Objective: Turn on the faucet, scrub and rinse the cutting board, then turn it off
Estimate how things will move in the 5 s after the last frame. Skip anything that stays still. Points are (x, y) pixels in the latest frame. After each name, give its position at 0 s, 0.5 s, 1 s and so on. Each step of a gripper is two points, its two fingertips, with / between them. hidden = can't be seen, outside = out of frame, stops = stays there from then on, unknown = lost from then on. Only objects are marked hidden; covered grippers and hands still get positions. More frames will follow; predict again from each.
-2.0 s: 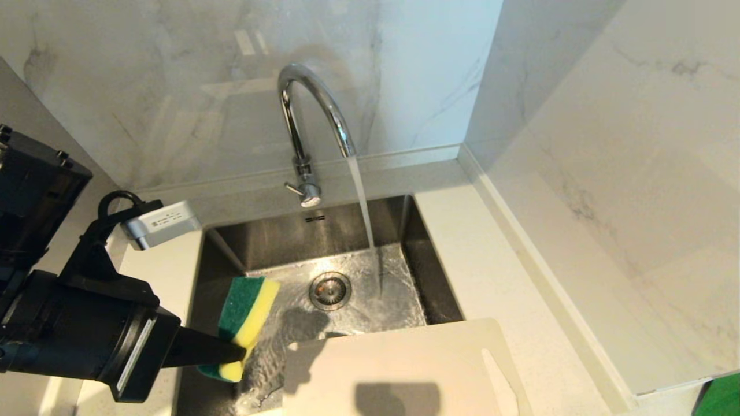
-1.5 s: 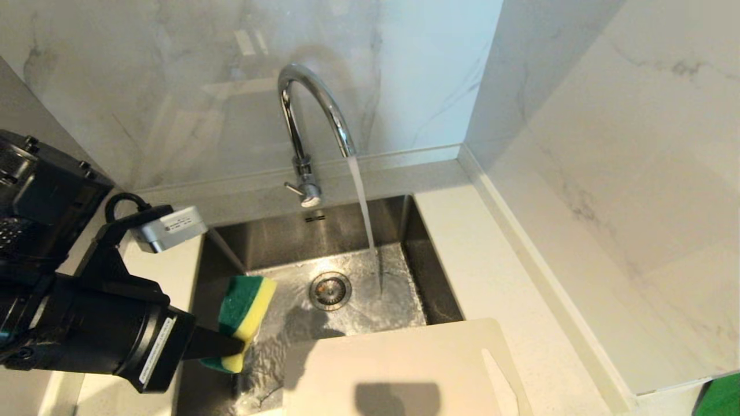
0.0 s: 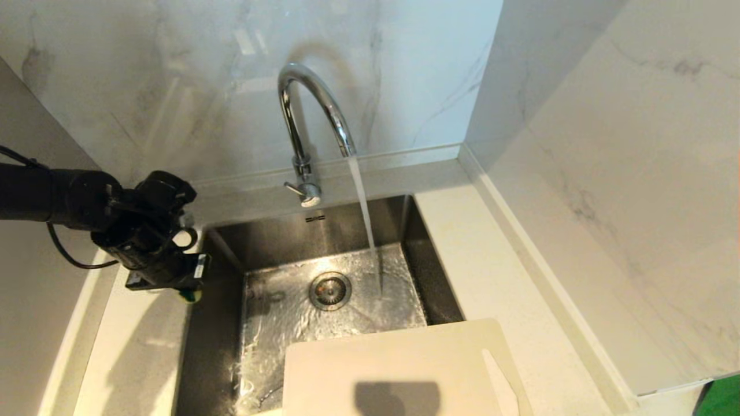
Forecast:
green and yellow sponge: (188, 278) (139, 289) (134, 298) stops
robot's left gripper: (193, 294)/(194, 294) (134, 305)/(154, 301) (120, 306)/(164, 298) (162, 271)/(209, 272) (237, 248)/(263, 250) (282, 225)/(283, 225) (289, 201)/(289, 201) (286, 193)/(287, 193) (284, 188)/(284, 188) (281, 179)/(282, 179) (281, 188)/(282, 188)

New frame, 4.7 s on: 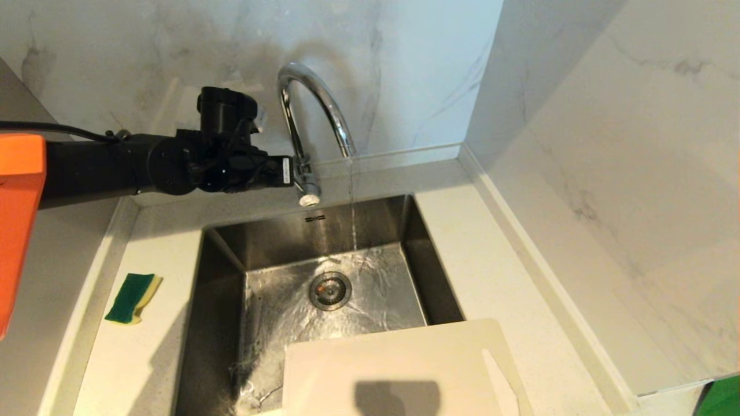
robot's left gripper: (282, 179)/(283, 179) (282, 194)/(283, 194) (287, 193)/(288, 193) (288, 193)/(289, 193) (291, 191)/(292, 191) (291, 186)/(292, 186) (291, 181)/(292, 181) (279, 184)/(280, 184) (202, 205)/(203, 206) (90, 240)/(91, 240) (35, 286)/(36, 286)

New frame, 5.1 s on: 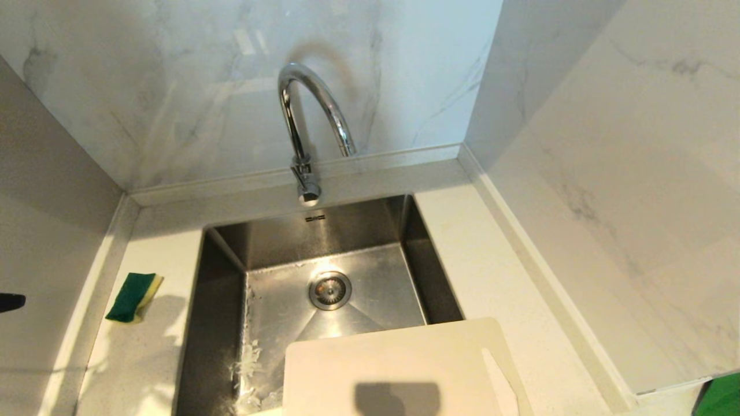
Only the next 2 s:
robot's left gripper: (27, 300)/(28, 300) (12, 381)/(13, 381) outside outside outside

